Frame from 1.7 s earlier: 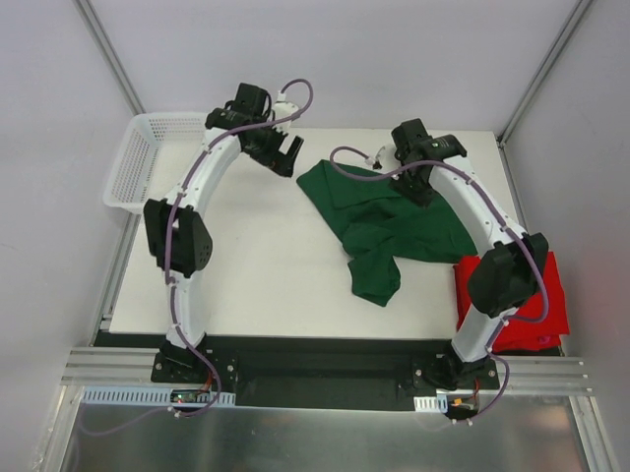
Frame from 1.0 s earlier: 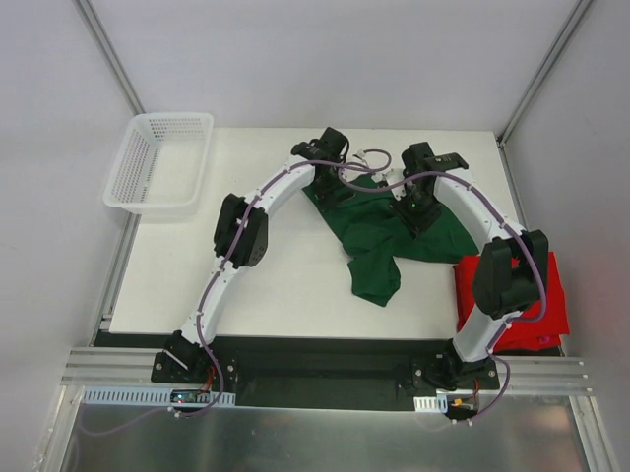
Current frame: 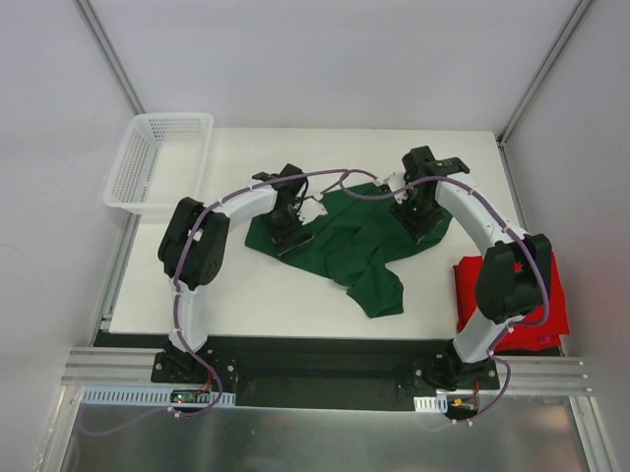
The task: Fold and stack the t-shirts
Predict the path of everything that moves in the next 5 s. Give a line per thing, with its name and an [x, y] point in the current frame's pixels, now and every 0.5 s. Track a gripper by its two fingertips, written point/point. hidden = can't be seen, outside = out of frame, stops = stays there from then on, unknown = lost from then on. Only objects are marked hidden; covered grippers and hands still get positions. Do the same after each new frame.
green t-shirt: [349, 240] [348, 240] [348, 240] [348, 240] [348, 240] [348, 238] [349, 237] [349, 237] [349, 237] [349, 236] [338, 228]
robot's left gripper: [274, 230]/[285, 256] [283, 208]/[296, 237] [279, 204]/[294, 227] [270, 212]/[285, 239] [285, 237]/[295, 268] [292, 235]/[302, 264] [295, 233]/[304, 261] [298, 244]/[300, 250] [298, 244]/[300, 251] [295, 240]/[295, 241] [267, 122]/[271, 129]
robot's right gripper: [416, 241]/[425, 233] [414, 233]/[423, 224] [412, 217]/[422, 208] [416, 228]/[421, 223] [412, 228]/[421, 220] [419, 229]/[429, 220] [441, 221]/[453, 214] [438, 226]/[450, 219] [437, 227]/[450, 219] [437, 228]/[450, 220] [437, 239]/[449, 231]

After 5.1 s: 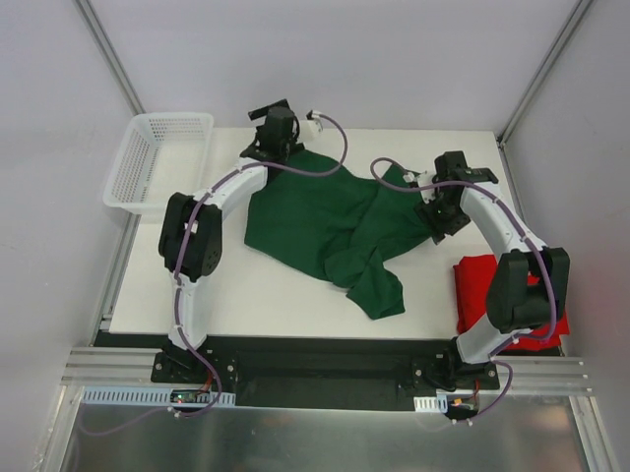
green t-shirt: [334, 224] [335, 229] [337, 228] [335, 228] [317, 226] [310, 227] [308, 227] [312, 227] [317, 227] stops
robot's left gripper: [258, 110]/[270, 140] [275, 158]/[284, 189] [294, 187]/[307, 213] [279, 202]/[294, 223] [248, 212]/[266, 230] [251, 207]/[271, 227] [219, 205]/[244, 226] [209, 214]/[235, 232] [215, 214]/[239, 231] [216, 211]/[241, 228] [221, 211]/[246, 227]
robot's right gripper: [436, 241]/[450, 233] [424, 242]/[438, 233] [413, 260]/[428, 248] [409, 273]/[426, 251] [403, 280]/[418, 256] [374, 270]/[385, 242] [357, 260]/[369, 232] [367, 254]/[367, 253] [404, 273]/[404, 273] [433, 230]/[433, 229] [436, 230]/[451, 197]

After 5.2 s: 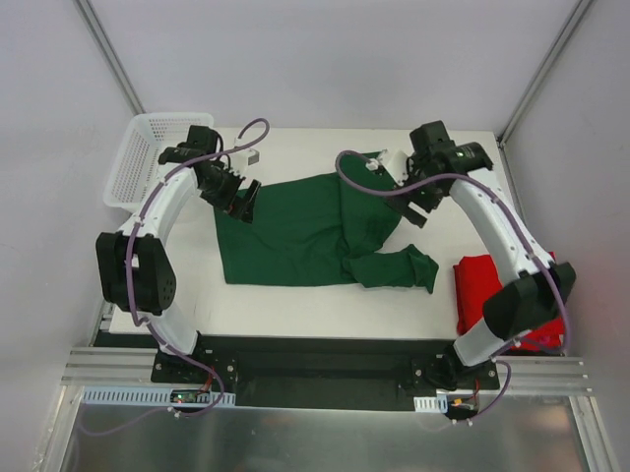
green t-shirt: [321, 227] [329, 221] [338, 214] [345, 208] [345, 208] [345, 207] [345, 207] [339, 207] [332, 206] [326, 205] [319, 204]
robot's left gripper: [228, 206]/[253, 220] [238, 219]/[263, 232] [230, 220]/[256, 236] [229, 222]/[255, 238] [241, 203]/[267, 220] [293, 188]/[313, 209] [289, 188]/[305, 212] [285, 188]/[300, 213] [258, 185]/[275, 210] [254, 179]/[269, 205] [250, 178]/[264, 204]
robot's right gripper: [413, 221]/[430, 193] [376, 219]/[393, 199] [393, 199]/[407, 174] [410, 158]/[413, 132] [430, 137]/[448, 107] [411, 240]/[427, 220] [402, 240]/[420, 221] [399, 230]/[418, 210] [408, 233]/[420, 218] [426, 223]/[434, 213] [400, 217]/[419, 199]

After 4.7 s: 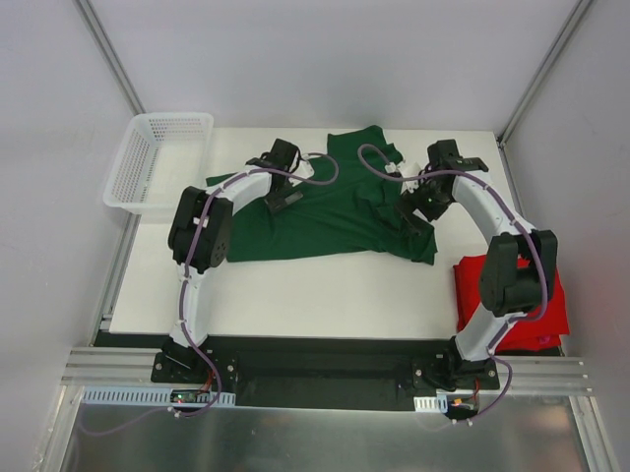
green t-shirt: [325, 205] [313, 204] [311, 204] [313, 206] [313, 206] [316, 206] [318, 206] [324, 205] [329, 204] stops
robot's left gripper: [253, 179]/[268, 205] [239, 175]/[254, 202] [235, 174]/[249, 201] [235, 169]/[251, 196] [241, 173]/[256, 200] [245, 171]/[261, 199] [248, 176]/[263, 204] [249, 190]/[263, 219] [252, 204]/[265, 233] [247, 217]/[260, 247] [246, 219]/[259, 250]
robot's right gripper: [411, 232]/[431, 211] [400, 223]/[412, 211] [412, 233]/[412, 233] [418, 275]/[428, 256] [398, 220]/[412, 207] [384, 234]/[394, 225] [406, 232]/[406, 231] [426, 206]/[426, 205] [435, 190]/[447, 179] [428, 247]/[437, 236] [438, 273]/[445, 263]

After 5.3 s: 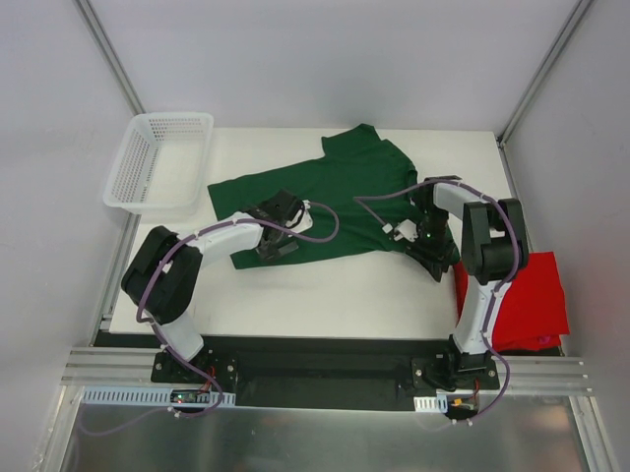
robot's left gripper: [246, 220]/[260, 250] [251, 222]/[263, 252] [252, 221]/[263, 251] [248, 224]/[260, 254] [247, 225]/[259, 255] [247, 225]/[259, 255] [249, 224]/[260, 254] [250, 224]/[261, 255] [250, 225]/[260, 255] [272, 175]/[291, 206] [288, 183]/[305, 212]
robot's right gripper: [438, 280]/[444, 271] [441, 270]/[449, 259] [440, 262]/[450, 249] [434, 232]/[446, 218] [436, 215]/[438, 212] [438, 216]/[438, 216] [449, 210]/[449, 210] [448, 222]/[456, 210] [445, 242]/[451, 235] [440, 243]/[448, 238] [446, 262]/[453, 255]

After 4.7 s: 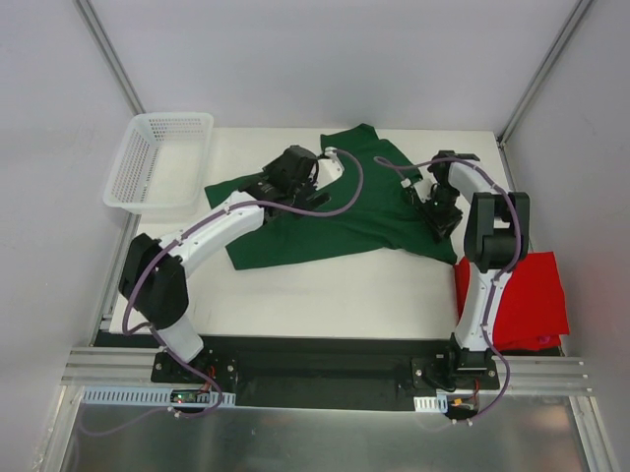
green t-shirt: [333, 202] [337, 204] [341, 206] [342, 209] [337, 217] [341, 209] [348, 200] [352, 195] [348, 198] [340, 206] [331, 214]
robot's left gripper: [281, 170]/[300, 200] [288, 181]/[306, 210] [264, 206]/[281, 234] [248, 216]/[265, 242] [228, 235]/[246, 263] [222, 241]/[242, 270] [215, 247]/[236, 277] [213, 250]/[235, 278] [145, 223]/[185, 232] [134, 223]/[177, 231] [132, 230]/[176, 237]
robot's right gripper: [438, 242]/[445, 237] [451, 268]/[458, 261] [436, 208]/[447, 200] [402, 205]/[412, 197] [379, 191]/[388, 181] [391, 182]/[401, 169] [418, 169]/[425, 154] [355, 181]/[366, 163] [332, 236]/[340, 222] [312, 258]/[317, 243] [284, 275]/[289, 262]

